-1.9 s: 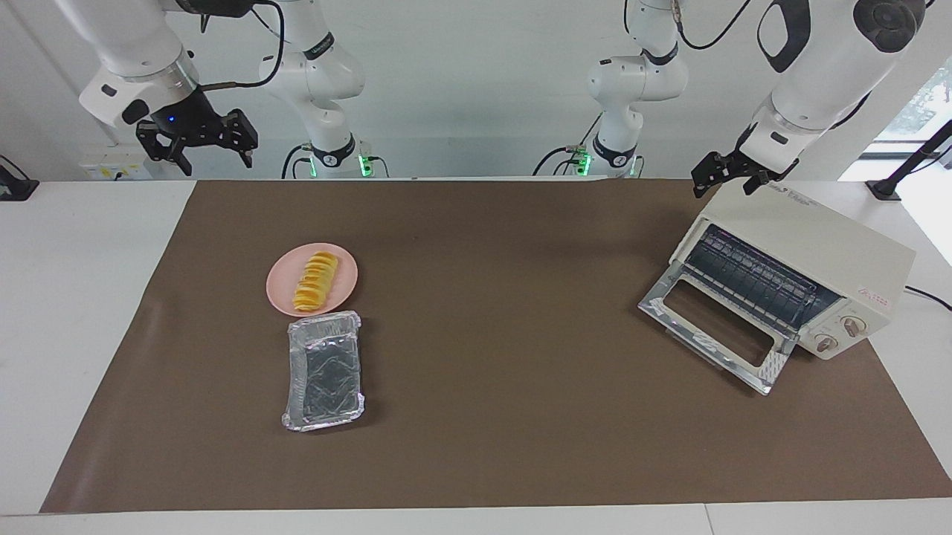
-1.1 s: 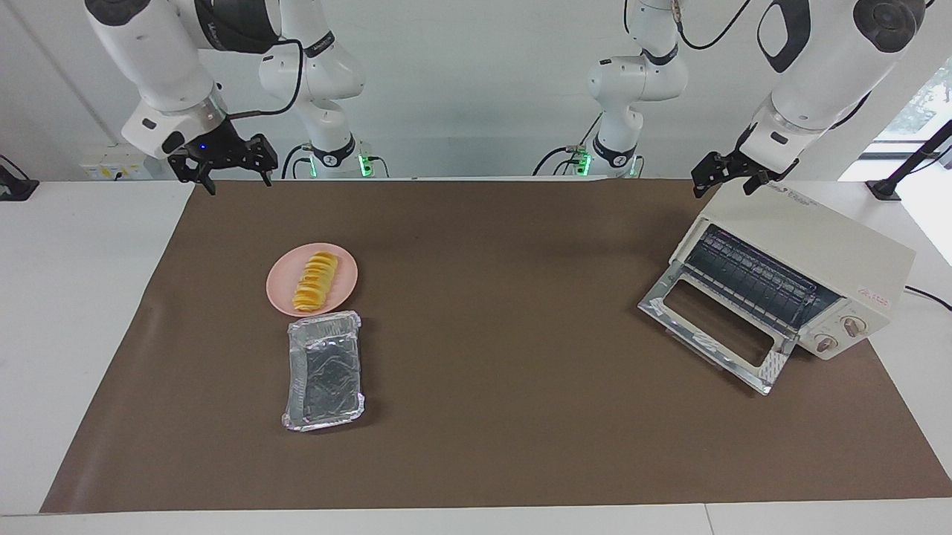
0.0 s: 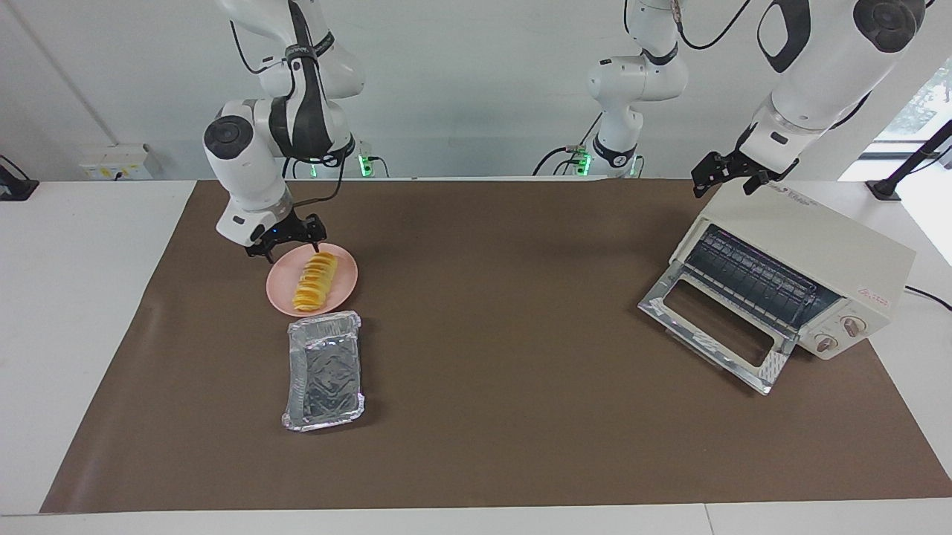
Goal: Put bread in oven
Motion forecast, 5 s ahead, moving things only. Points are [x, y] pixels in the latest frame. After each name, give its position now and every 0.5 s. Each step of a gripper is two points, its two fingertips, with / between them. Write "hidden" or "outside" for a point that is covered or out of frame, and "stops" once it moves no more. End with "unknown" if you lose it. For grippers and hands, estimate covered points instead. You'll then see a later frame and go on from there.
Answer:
yellow bread roll: [315, 281] [315, 281] [315, 281] [311, 282] [310, 285] [303, 283] [299, 296] [323, 346] [335, 375] stops
robot's right gripper: [286, 267]/[326, 256] [290, 273]/[329, 262] [290, 276]/[329, 266] [303, 276]/[320, 272] [309, 276]/[313, 275] [295, 266]/[300, 265] [303, 277]/[308, 276] [318, 329]/[323, 327] [330, 364]/[335, 362] [327, 363]/[331, 361] [303, 362]/[334, 346]

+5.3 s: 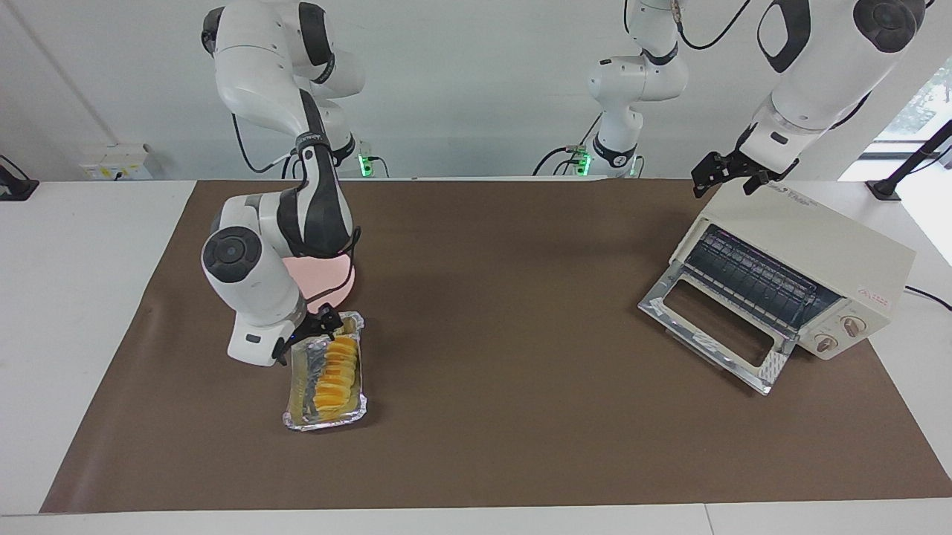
yellow bread roll: [336, 374] [336, 374] [336, 374] [339, 368] [348, 352] [416, 315] [515, 300] [526, 300] stops
aluminium foil tray: [326, 372] [326, 372] [326, 372] [330, 364] [342, 347] [411, 309] [514, 296] [526, 296] stops
robot's left gripper: [702, 194]/[748, 190] [702, 194]/[748, 190] [702, 194]/[748, 190] [702, 194]/[748, 190] [702, 194]/[748, 190] [702, 194]/[748, 190] [702, 194]/[748, 190] [702, 194]/[748, 190] [681, 202]/[729, 199] [545, 266]/[590, 264] [485, 291]/[527, 291]
robot's right gripper: [281, 360]/[326, 339] [259, 380]/[305, 360] [272, 383]/[301, 373] [294, 376]/[295, 376] [306, 348]/[307, 348] [406, 297]/[407, 297] [487, 293]/[488, 293] [492, 295]/[497, 294] [438, 279]/[477, 280] [300, 268]/[348, 262] [225, 217]/[278, 208]

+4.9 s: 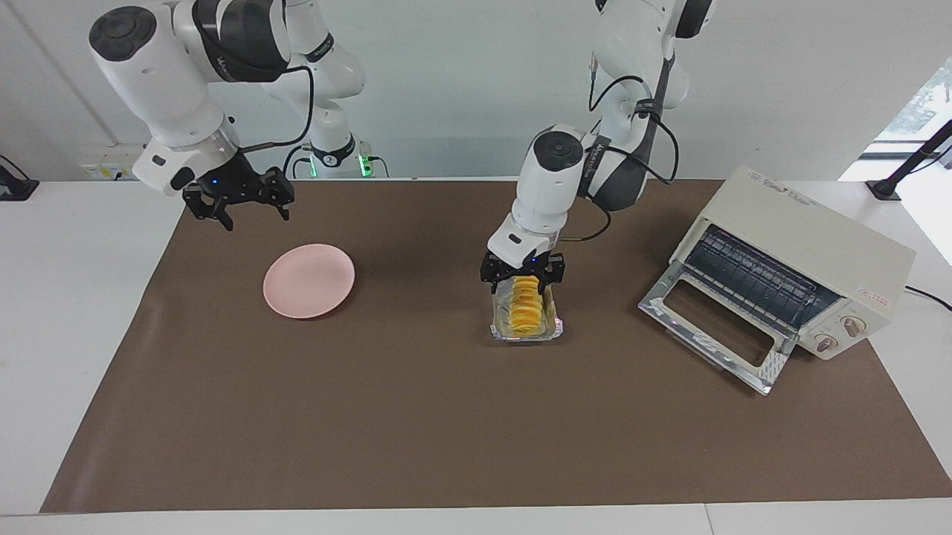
yellow bread roll: [525, 300] [525, 300] [525, 300] [540, 298] [652, 285] [737, 284] [752, 276] stops
aluminium foil tray: [524, 296] [524, 296] [524, 296] [540, 294] [652, 283] [738, 284] [752, 278] stops
robot's left gripper: [495, 293]/[537, 293] [471, 293]/[508, 292] [486, 298]/[496, 298] [496, 292]/[497, 292] [635, 287]/[635, 287] [729, 295]/[730, 294] [741, 283]/[742, 283] [738, 289]/[744, 283] [745, 303]/[774, 274] [763, 230]/[806, 211] [741, 184]/[786, 173]
robot's right gripper: [232, 226]/[284, 217] [206, 201]/[260, 193] [188, 181]/[245, 175] stops

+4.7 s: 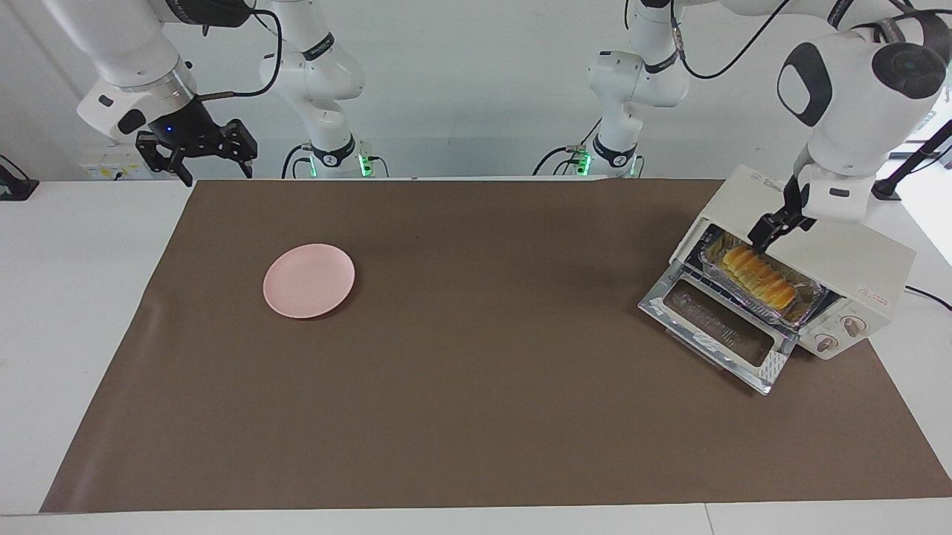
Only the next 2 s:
robot's left gripper: [758, 208]/[803, 193] [729, 176]/[775, 167] [738, 170]/[785, 167] [725, 173]/[773, 172] [716, 179]/[764, 178]

